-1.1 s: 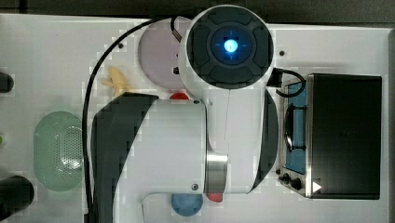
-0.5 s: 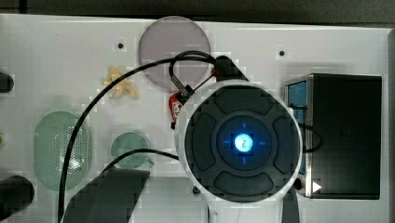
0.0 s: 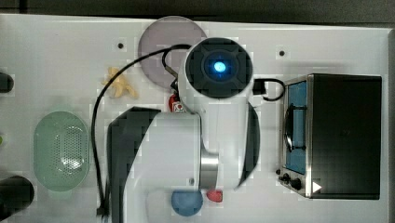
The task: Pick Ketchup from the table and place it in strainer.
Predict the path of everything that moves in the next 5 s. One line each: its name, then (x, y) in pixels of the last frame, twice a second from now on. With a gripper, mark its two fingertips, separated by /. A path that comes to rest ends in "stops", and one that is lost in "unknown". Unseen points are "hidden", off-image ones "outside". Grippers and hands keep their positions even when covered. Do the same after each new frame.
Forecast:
red ketchup bottle: (180, 116) (180, 116) (180, 116) (180, 116) (181, 115) (183, 114) (182, 113) (179, 110) (142, 123) (84, 143) (59, 148)
gripper: (217, 119)/(186, 96) (213, 116)/(183, 108) (205, 106)/(176, 107) (201, 124)/(176, 127) (201, 122)/(177, 126) (199, 120)/(178, 124) (197, 125)/(180, 127) (198, 115)/(177, 119) (157, 122)/(132, 124) (87, 148)/(63, 149) (54, 158)/(29, 156)

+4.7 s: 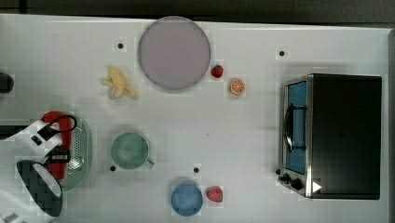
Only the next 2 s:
gripper: (65, 154)/(40, 154) (60, 154)/(29, 151) (82, 160)/(53, 154) (108, 138)/(77, 123) (181, 127)/(153, 94)

